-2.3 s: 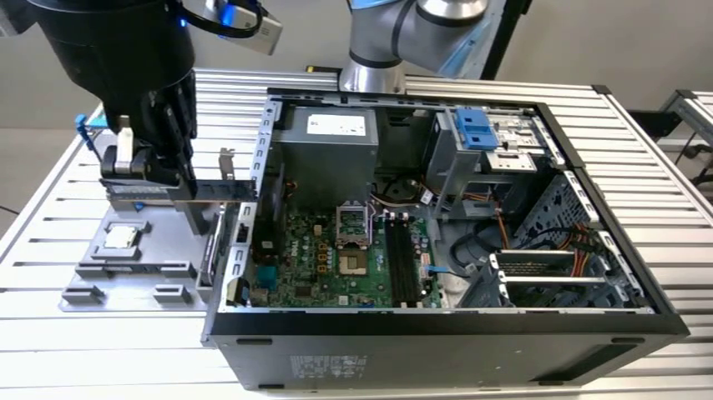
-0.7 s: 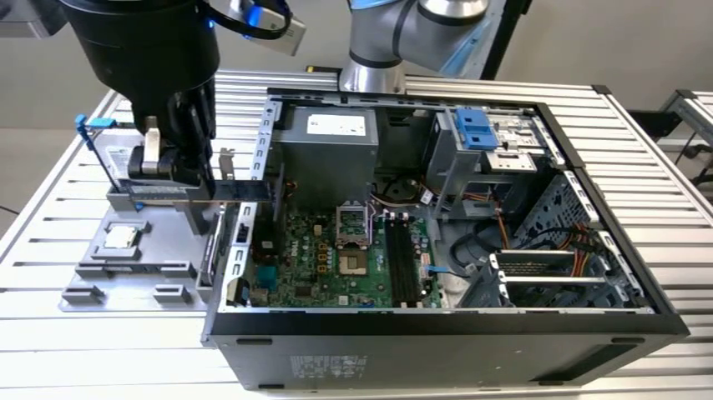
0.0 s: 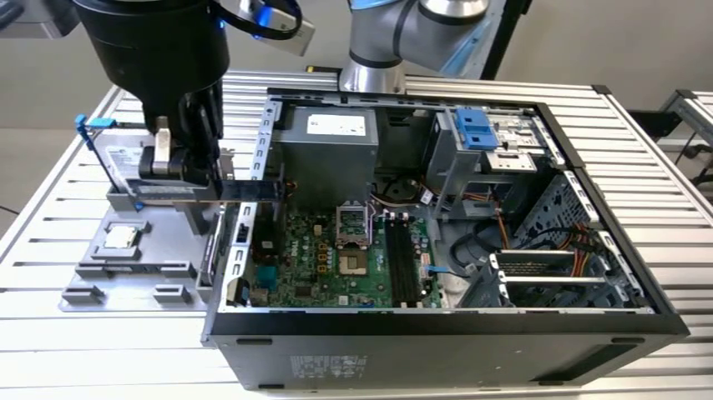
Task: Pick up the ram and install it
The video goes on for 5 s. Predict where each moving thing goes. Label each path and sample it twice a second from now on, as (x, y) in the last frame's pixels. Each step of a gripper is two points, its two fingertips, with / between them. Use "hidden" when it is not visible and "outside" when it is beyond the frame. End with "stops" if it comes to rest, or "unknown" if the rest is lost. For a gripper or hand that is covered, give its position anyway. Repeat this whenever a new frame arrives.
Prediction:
RAM stick: (206, 191) (211, 191) (217, 191) (225, 191) (232, 191) (240, 191) (249, 191) (257, 191) (266, 191) (274, 191) (283, 191)
gripper: (213, 192)/(213, 192) (218, 192)/(218, 192) (225, 192)/(225, 192) (232, 192)/(232, 192) (239, 192)/(239, 192) (249, 192)/(249, 192) (258, 192)/(258, 192) (267, 192)/(267, 192) (274, 192)/(274, 192) (282, 192)/(282, 192) (289, 192)/(289, 192)

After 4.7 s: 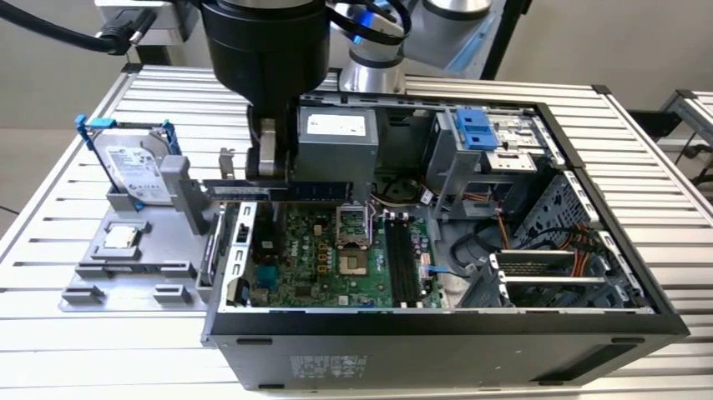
RAM stick: (277, 191) (286, 191) (295, 191) (304, 191) (314, 191) (324, 191) (335, 191) (346, 191) (356, 191) (364, 191) (373, 191)
gripper: (285, 192)/(285, 192) (292, 192)/(292, 192) (300, 192)/(300, 192) (309, 193)/(309, 193) (320, 193)/(320, 193) (331, 193)/(331, 193) (341, 193)/(341, 193) (350, 193)/(350, 193) (360, 193)/(360, 193) (368, 193)/(368, 193) (377, 193)/(377, 193)

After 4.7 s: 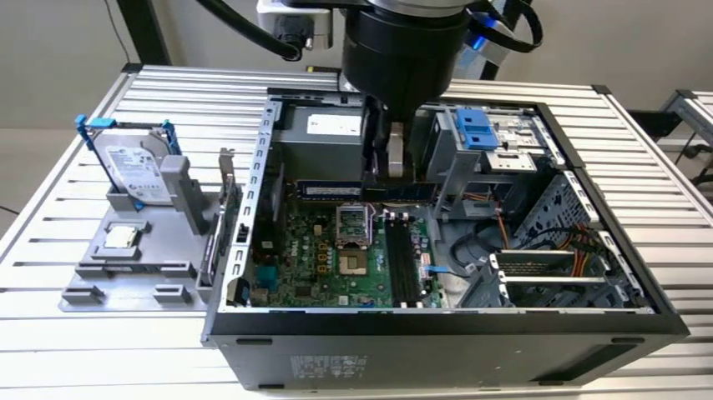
RAM stick: (368, 191) (377, 192) (387, 192) (395, 192) (403, 192) (413, 192) (421, 192) (429, 192) (436, 192) (442, 192) (447, 192)
gripper: (372, 193)/(372, 193) (380, 193)/(380, 193) (389, 193)/(389, 193) (397, 193)/(397, 193) (404, 193)/(404, 193) (412, 194)/(412, 194) (420, 194)/(420, 194) (427, 194)/(427, 194) (434, 194)/(434, 194) (440, 194)/(440, 194) (445, 194)/(445, 194)

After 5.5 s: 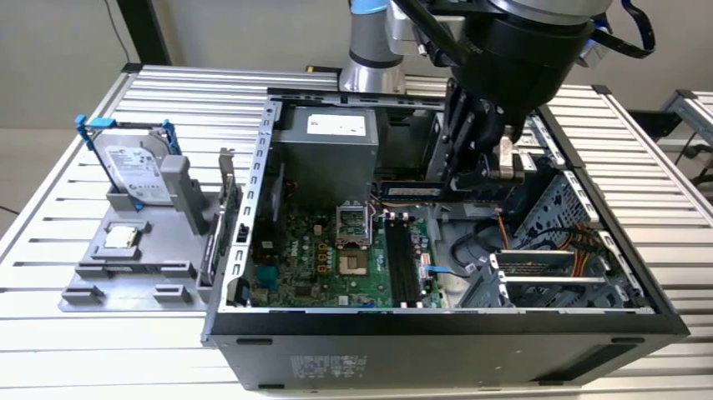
RAM stick: (451, 192) (452, 192) (452, 192) (452, 191) (453, 191) (455, 190) (455, 189) (454, 187) (453, 184) (452, 182) (450, 177)
gripper: (448, 194)/(448, 194) (449, 194)/(449, 194) (449, 194)/(449, 194) (449, 194)/(449, 194) (451, 192)/(451, 192) (453, 191)/(453, 191) (453, 191)/(453, 191) (453, 191)/(453, 191) (453, 190)/(453, 190) (452, 186)/(452, 186) (449, 178)/(449, 178)

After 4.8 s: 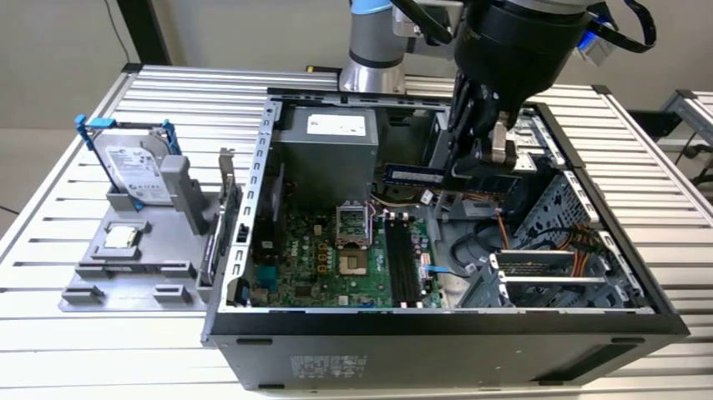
RAM stick: (451, 180) (449, 172) (449, 166) (452, 160) (454, 155) (455, 153) stops
gripper: (451, 182)/(451, 182) (448, 174)/(448, 174) (447, 167)/(447, 167) (450, 163)/(450, 163) (453, 158)/(453, 158) (456, 154)/(456, 154) stops

